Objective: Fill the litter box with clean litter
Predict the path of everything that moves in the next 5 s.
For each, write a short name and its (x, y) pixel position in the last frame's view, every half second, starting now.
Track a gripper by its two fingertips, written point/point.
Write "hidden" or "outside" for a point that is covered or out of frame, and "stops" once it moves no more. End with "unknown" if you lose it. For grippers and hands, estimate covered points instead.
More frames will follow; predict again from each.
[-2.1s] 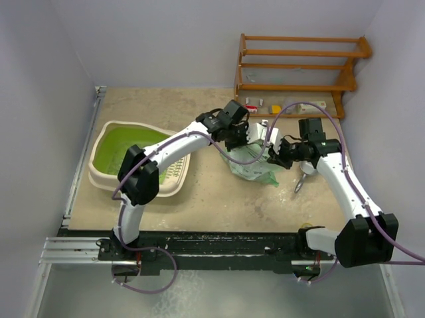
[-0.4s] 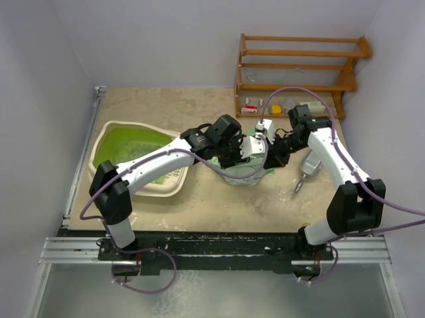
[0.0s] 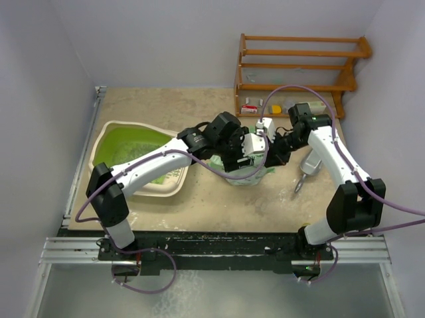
robot's left gripper: (240, 149)/(243, 168) (240, 151)/(243, 171) (239, 159)/(239, 160) (238, 157)/(238, 159) (233, 147)/(234, 149) (227, 142)/(228, 145) (223, 111)/(233, 127) (214, 93)/(230, 105) (194, 106)/(212, 117) (196, 111)/(213, 122) (198, 113)/(215, 123)
robot's right gripper: (265, 165)/(266, 165) (265, 162)/(265, 162) (269, 164)/(270, 161) (274, 161)/(274, 161) (277, 164)/(277, 162) (281, 153)/(284, 148) (287, 132)/(292, 128) (300, 126)/(311, 122) (315, 135)/(325, 135) (322, 136)/(329, 138) (316, 144)/(322, 146)

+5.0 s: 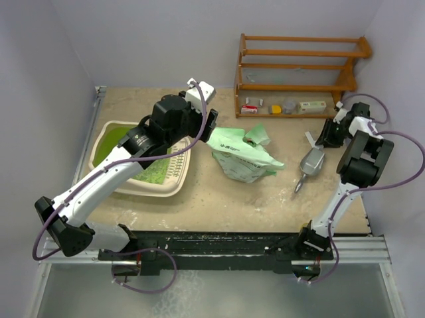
white bag sealing clip: (314, 142) (315, 140) (323, 123) (311, 120) (291, 128) (297, 100) (303, 72) (302, 82) (293, 127) (287, 160) (287, 161)
robot's left gripper: (198, 113)/(215, 123) (198, 113)/(215, 124) (202, 108)/(222, 119) (215, 111)/(233, 121) (240, 108)/(254, 117) (241, 97)/(253, 114) (215, 96)/(228, 114) (197, 87)/(214, 104) (199, 93)/(213, 118) (221, 104)/(229, 128) (247, 123)/(250, 147)
robot's right gripper: (316, 144)/(322, 146) (319, 140)/(319, 140) (332, 119)/(332, 119) (313, 124)/(313, 124) (296, 133)/(296, 133) (290, 134)/(290, 134) (301, 97)/(301, 97) (325, 23)/(325, 23) (296, 128)/(296, 128) (291, 161)/(291, 160) (289, 158)/(289, 157)

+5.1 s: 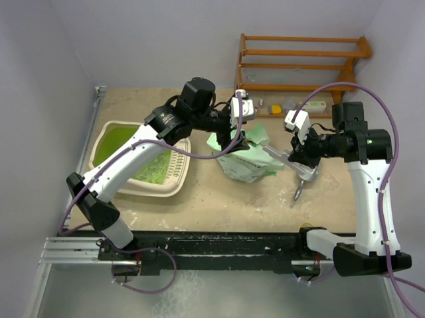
white bag sealing clip: (287, 161) (285, 163) (285, 165) (286, 163) (286, 162) (284, 163) (271, 161) (273, 164) (274, 164) (275, 163) (279, 162)
robot's left gripper: (248, 125)/(250, 148) (262, 135)/(262, 153) (265, 144)/(265, 153) (266, 146)/(265, 156) (266, 148)/(265, 154) (265, 150)/(264, 151) (259, 154)/(259, 156) (260, 155)/(260, 157) (261, 155)/(261, 157) (262, 151)/(261, 153) (239, 135)/(243, 157)
robot's right gripper: (289, 157)/(289, 157) (287, 161)/(287, 161) (285, 163)/(285, 163) (285, 159)/(285, 159) (286, 158)/(286, 158) (285, 159)/(286, 158) (282, 168)/(288, 151) (280, 172)/(284, 153) (279, 165)/(281, 153) (280, 158)/(280, 157) (285, 157)/(286, 156)

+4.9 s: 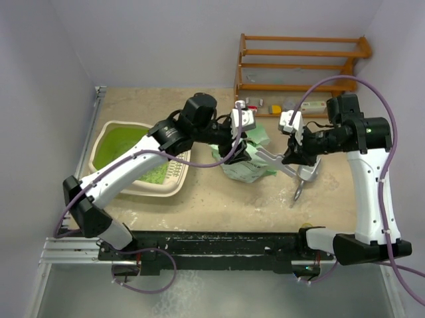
white bag sealing clip: (276, 162) (280, 162) (281, 162) (283, 162) (286, 162) (285, 165) (281, 168) (277, 164) (279, 156) (277, 160) (276, 163)
robot's left gripper: (248, 138)/(252, 158) (228, 143)/(232, 164) (232, 139)/(235, 161) (239, 155)/(239, 156) (237, 158)/(237, 159) (238, 159)/(238, 160) stops

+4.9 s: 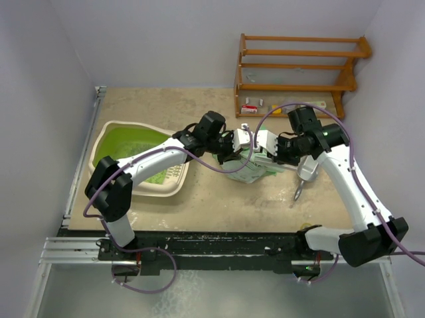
white bag sealing clip: (276, 163) (276, 161) (277, 163) (284, 169) (296, 170) (307, 168) (303, 167) (302, 167) stops
robot's left gripper: (241, 158)/(241, 159) (240, 157)/(240, 159) (239, 157)/(240, 158) (245, 153)/(246, 154) (248, 155)/(249, 157) (263, 163)/(263, 175) (272, 165)/(271, 178) (255, 140)/(258, 158) (264, 175)/(261, 193) (259, 162)/(256, 178) (271, 155)/(269, 170)
robot's right gripper: (278, 160)/(278, 160) (275, 158)/(275, 157) (279, 160)/(279, 160) (281, 173)/(282, 172) (289, 167)/(289, 166) (310, 164)/(311, 163) (306, 165)/(307, 164) (306, 164)/(306, 164) stops

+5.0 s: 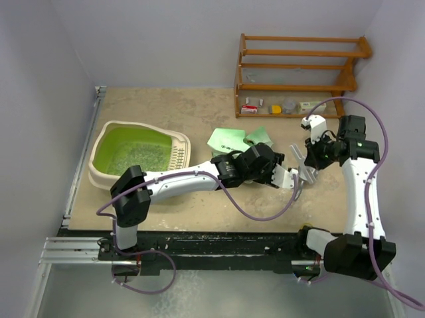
white bag sealing clip: (303, 164) (304, 163) (304, 163) (305, 163) (311, 160) (310, 159) (311, 154) (303, 163) (300, 170) stops
robot's left gripper: (271, 156)/(269, 171) (266, 155)/(264, 171) (263, 158)/(263, 160) (266, 151)/(266, 158) (277, 165)/(276, 173) (277, 169)/(277, 170) (275, 151)/(275, 171) (234, 152)/(235, 174) (248, 151)/(250, 174) (249, 157)/(249, 180) (247, 157)/(246, 172)
robot's right gripper: (307, 161)/(308, 161) (309, 161)/(309, 161) (310, 161)/(310, 160) (310, 161)/(311, 160) (317, 159)/(317, 159) (316, 158)/(316, 158) (317, 153)/(318, 152) (312, 156)/(312, 155) (305, 170)/(305, 169) stops

